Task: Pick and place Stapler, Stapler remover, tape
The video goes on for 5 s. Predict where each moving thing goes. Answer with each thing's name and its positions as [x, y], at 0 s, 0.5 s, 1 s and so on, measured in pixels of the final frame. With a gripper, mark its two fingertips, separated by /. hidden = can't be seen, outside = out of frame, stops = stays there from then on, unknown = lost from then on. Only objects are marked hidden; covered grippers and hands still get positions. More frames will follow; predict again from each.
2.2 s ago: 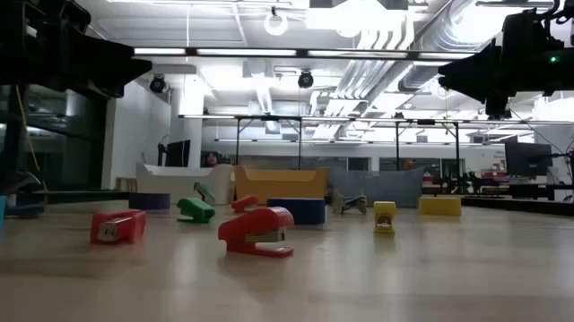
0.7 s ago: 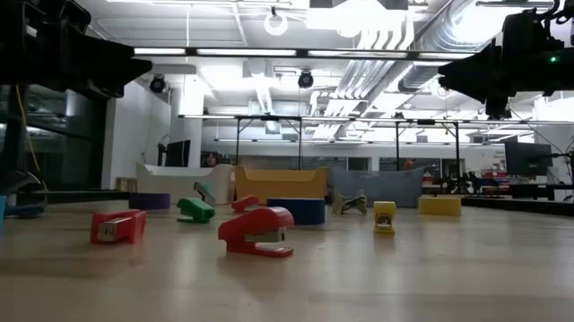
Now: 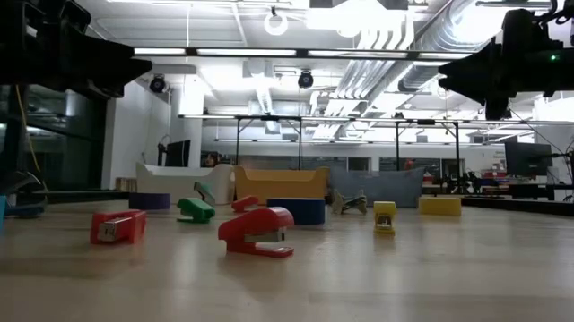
robot's right gripper: [436, 72]/[437, 83] [447, 103]/[454, 112] [440, 104]/[450, 110] [440, 134]/[452, 138] [444, 146]/[457, 151] [449, 162]/[461, 166] [448, 173]/[470, 180] [449, 193]/[473, 198] [447, 198]/[470, 202] stops

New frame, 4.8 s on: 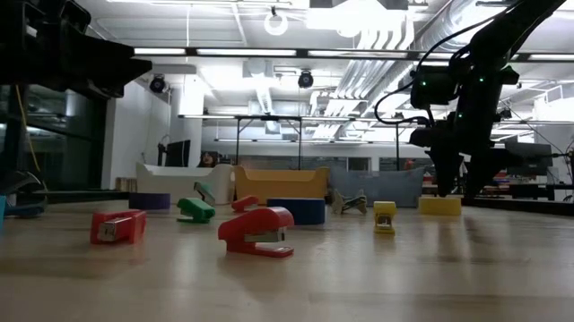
yellow tape roll: [439, 206] [441, 204] [442, 202] [448, 203] [433, 190] [401, 165] [380, 147] [383, 168] [384, 181] [384, 186] [384, 196]
robot's right gripper: [443, 197]/[467, 202] [445, 198]/[468, 202] [448, 211]/[471, 214] [456, 211]/[468, 213] [442, 202]/[446, 203] [390, 150]/[393, 151] [386, 154]/[389, 155] [391, 184]/[395, 185] [387, 185]/[392, 185] stops

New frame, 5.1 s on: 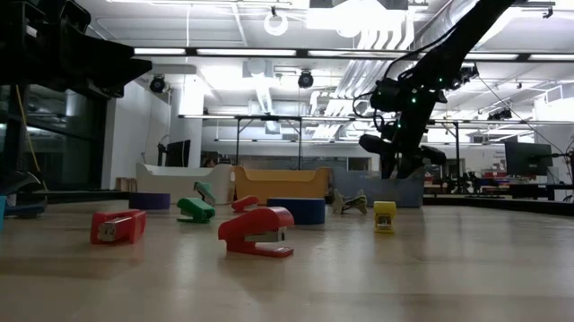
robot's right gripper: [385, 182]/[395, 184] [385, 154]/[395, 157] [395, 139]/[405, 141] [409, 141]/[419, 144] [434, 139]/[445, 142] [494, 144]/[509, 144] outside outside outside outside outside

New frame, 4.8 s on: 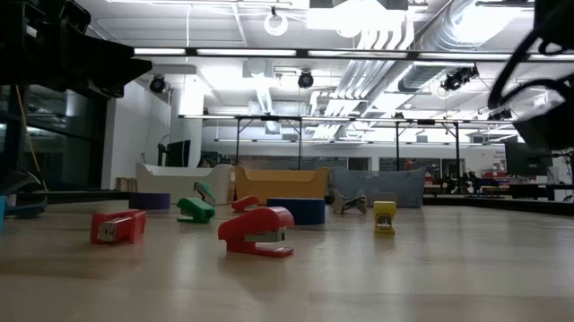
red tape roll: hidden hidden hidden [555, 213] [471, 188] [387, 163] [370, 156] [371, 154] [379, 157] [383, 165] [385, 173]
robot's right gripper: outside outside outside [564, 225]/[562, 224] [437, 189]/[437, 188] [378, 165]/[380, 164] [367, 156]/[369, 155] [377, 157]/[380, 157] [385, 161]/[389, 160] [390, 168]/[394, 168] [392, 180]/[397, 180]

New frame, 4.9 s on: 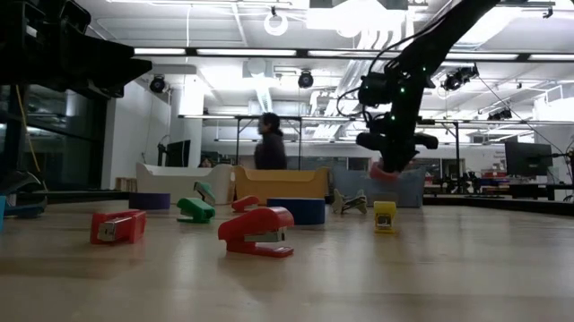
red tape roll: [385, 173] [386, 175] [387, 186] stops
dark blue tape roll: [296, 211] [296, 211] [296, 211] [296, 211] [296, 211] [296, 211] [296, 211] [296, 211] [296, 211] [297, 211] [307, 200]
robot's right gripper: [391, 179]/[395, 178] [392, 181]/[396, 180] [388, 180]/[400, 180] [379, 165]/[391, 165] [354, 155]/[363, 158] [343, 147]/[345, 151] [333, 144]/[328, 147] [316, 182]/[307, 181] [315, 195]/[301, 191] [315, 212]/[303, 207] [314, 205]/[311, 204]

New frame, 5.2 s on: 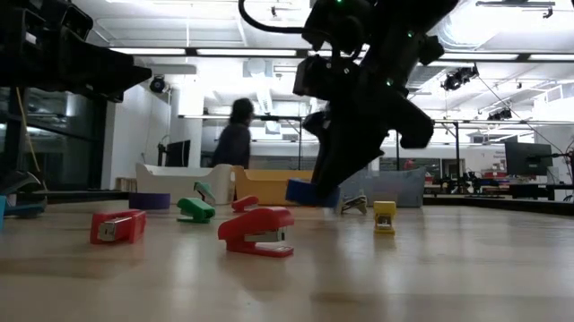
dark blue tape roll: [312, 193] [335, 150] [343, 161] [351, 172] [355, 179] [354, 191] [354, 196] stops
robot's right gripper: [316, 191]/[314, 190] [331, 149]/[331, 149] [353, 154]/[355, 153] [349, 171]/[351, 171] [346, 182]/[349, 181] [342, 182]/[350, 181] [346, 169]/[355, 167] [342, 159]/[353, 159] [339, 152]/[352, 152] [351, 164]/[366, 164] [341, 165]/[370, 167]

